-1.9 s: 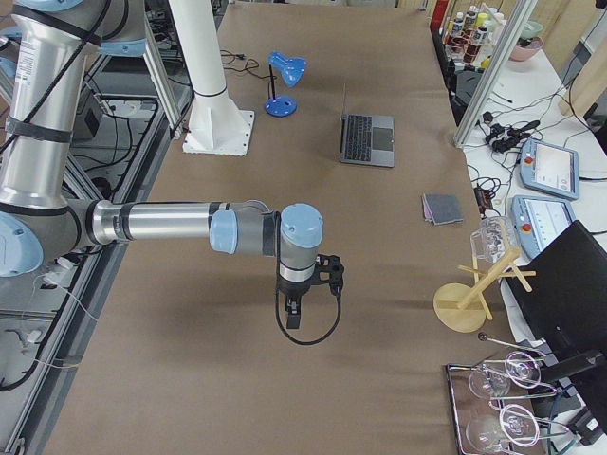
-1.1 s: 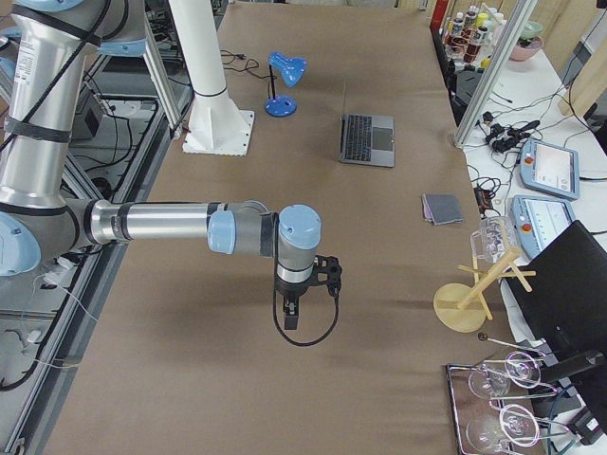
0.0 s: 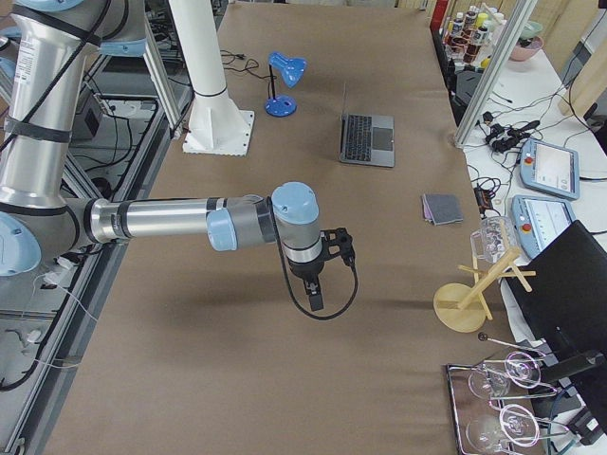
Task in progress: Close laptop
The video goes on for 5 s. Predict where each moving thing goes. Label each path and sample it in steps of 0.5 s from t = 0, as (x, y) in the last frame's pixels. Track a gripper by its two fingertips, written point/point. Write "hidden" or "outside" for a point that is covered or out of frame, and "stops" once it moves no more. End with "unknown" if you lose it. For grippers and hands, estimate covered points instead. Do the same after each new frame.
left gripper: (317, 309)/(317, 306) (325, 289)/(325, 286) (334, 268)/(333, 265) (326, 230)/(326, 227) (314, 187)/(314, 185) (305, 150)/(306, 149) (303, 131)/(305, 129) (307, 118)/(309, 117) (313, 121)/(315, 120) (320, 123)/(322, 121) (327, 123)/(329, 121)
right gripper: outside outside outside outside outside (337, 61)/(337, 59) (330, 71)/(330, 69) (328, 74)/(328, 72) (328, 78)/(328, 76) (334, 80)/(334, 78) (343, 80)/(343, 78)

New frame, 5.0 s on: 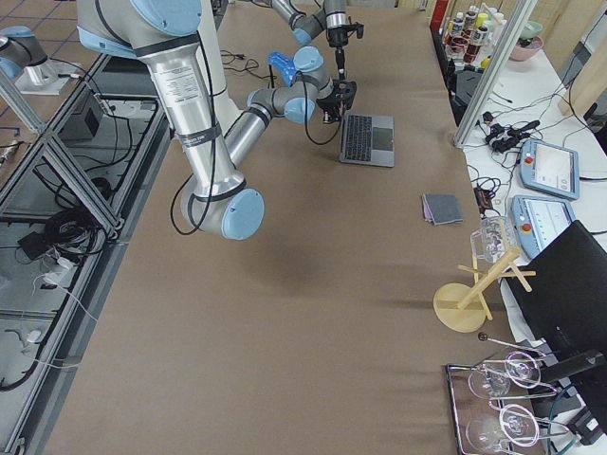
left gripper: (327, 123)/(329, 121) (335, 124)/(337, 122) (343, 127)/(345, 125) (355, 132)/(357, 130) (365, 139)/(366, 138) (374, 148)/(375, 146) (378, 152)/(379, 150) (375, 150)/(376, 148) (373, 147)/(374, 145) (369, 149)/(370, 147) (356, 197)/(356, 194)
right gripper: (342, 80)/(342, 78) (350, 80)/(350, 78) (359, 82)/(359, 80) (367, 87)/(367, 86) (374, 95)/(374, 93) (380, 104)/(380, 102) (383, 109)/(383, 107) (381, 103)/(381, 102) (378, 97)/(378, 96) (374, 85)/(374, 83) (364, 43)/(364, 41)

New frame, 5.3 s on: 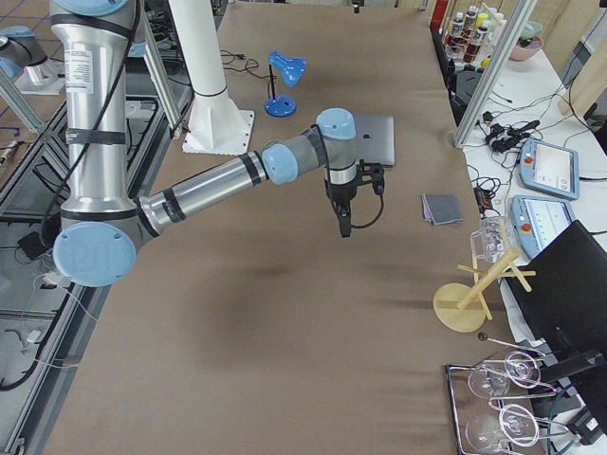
left gripper: (345, 237)/(346, 234) (321, 281)/(322, 279) (297, 326)/(297, 323) (286, 348)/(286, 345) stops

